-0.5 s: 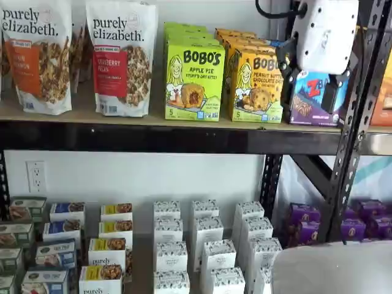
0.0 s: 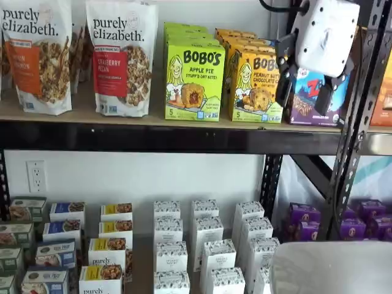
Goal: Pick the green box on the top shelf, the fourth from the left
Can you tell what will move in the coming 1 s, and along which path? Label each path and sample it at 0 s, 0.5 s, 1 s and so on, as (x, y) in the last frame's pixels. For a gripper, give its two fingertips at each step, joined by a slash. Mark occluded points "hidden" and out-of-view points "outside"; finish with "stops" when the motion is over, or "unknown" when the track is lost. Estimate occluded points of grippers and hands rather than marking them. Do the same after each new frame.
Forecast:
white robot gripper with black fingers: (281, 104)/(320, 114) (268, 97)/(308, 104) (252, 85)/(292, 89)

